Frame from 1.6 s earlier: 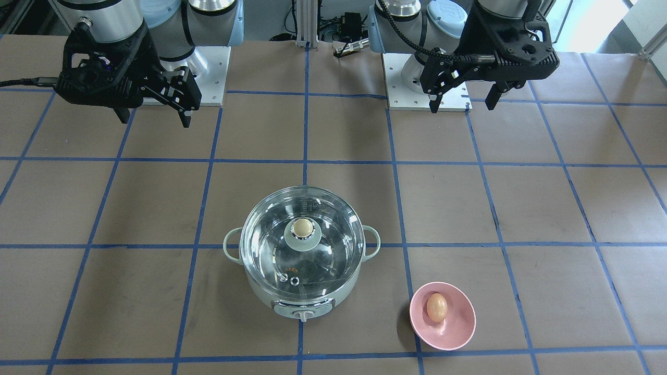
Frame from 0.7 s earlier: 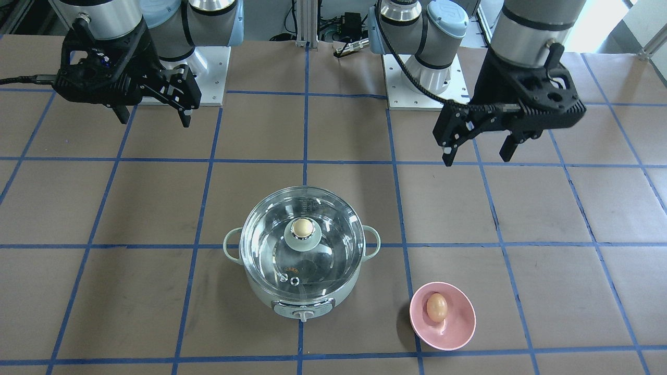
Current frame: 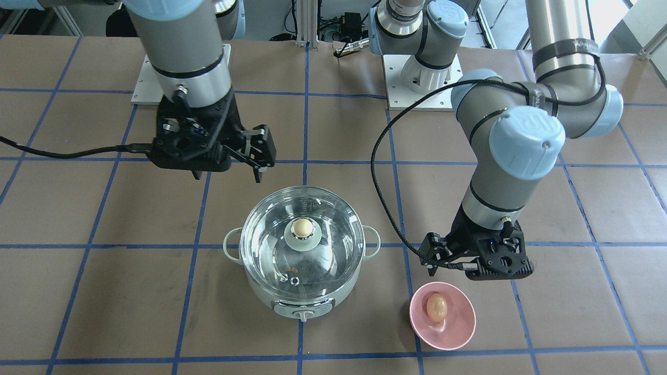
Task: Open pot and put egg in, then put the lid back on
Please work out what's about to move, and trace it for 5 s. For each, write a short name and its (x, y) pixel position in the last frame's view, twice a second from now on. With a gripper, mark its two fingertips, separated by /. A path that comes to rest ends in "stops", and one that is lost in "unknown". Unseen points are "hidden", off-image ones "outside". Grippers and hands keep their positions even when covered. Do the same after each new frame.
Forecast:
glass pot lid with knob: (302, 239) (302, 239) (302, 239) (302, 239) (302, 239) (302, 239) (302, 239) (294, 231) (267, 211) (205, 192) (159, 173)
brown egg: (437, 307) (437, 307) (437, 307) (437, 307) (437, 307) (437, 307) (437, 307) (437, 307) (437, 307) (441, 307) (425, 293)
robot's left gripper: (479, 273)/(432, 275) (469, 303)/(425, 304) (462, 317)/(419, 317) (459, 318)/(417, 316) (458, 318)/(418, 317) (455, 318)/(416, 316) (451, 317)/(417, 315) (449, 317)/(417, 315) (443, 318)/(423, 316) (446, 319)/(425, 317) (457, 301)/(434, 299)
robot's right gripper: (255, 178)/(200, 175) (308, 211)/(258, 209) (322, 237)/(275, 235) (320, 238)/(274, 235) (320, 236)/(278, 233) (321, 235)/(280, 233) (313, 234)/(289, 233) (312, 226)/(287, 225) (284, 195)/(257, 195) (204, 175)/(175, 174) (176, 161)/(146, 159)

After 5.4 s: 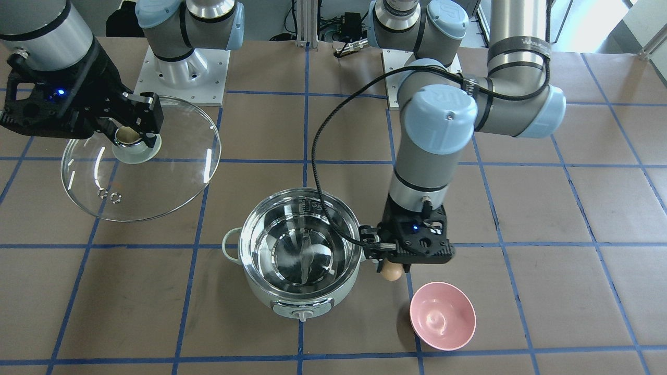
glass pot lid with knob: (141, 159) (110, 149) (109, 148) (118, 151) (154, 164) (189, 177) (223, 192) (255, 207) (287, 223) (299, 229) (299, 231)
brown egg: (392, 269) (302, 237) (292, 233) (285, 230) (283, 230) (280, 230) (279, 230) (279, 230) (279, 230) hidden hidden
robot's left gripper: (403, 273)/(378, 273) (313, 241)/(290, 240) (293, 232)/(271, 231) (304, 229)/(263, 225) (357, 211)/(309, 209) (429, 145)/(382, 145) (440, 124)/(392, 123) (449, 123)/(400, 122) stops
robot's right gripper: (152, 144)/(122, 142) (123, 134)/(92, 132) (122, 132)/(91, 131) (121, 132)/(90, 130) (127, 131)/(96, 130) (187, 150)/(157, 154) (256, 178)/(229, 187) (289, 193)/(264, 203) (307, 205)/(283, 215) (309, 215)/(287, 225) (310, 217)/(287, 227)

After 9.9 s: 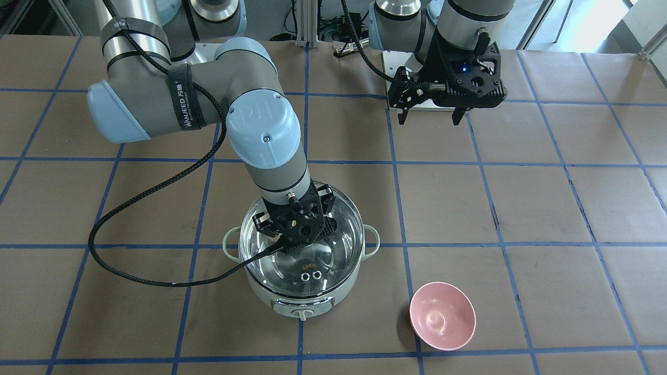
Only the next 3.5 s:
robot's right gripper: (314, 225)/(292, 235) (314, 226)/(291, 236) (320, 226)/(289, 240) (321, 216)/(278, 234) (261, 192)/(207, 204) (163, 158)/(103, 157) (154, 147)/(95, 145) (155, 148)/(97, 146)

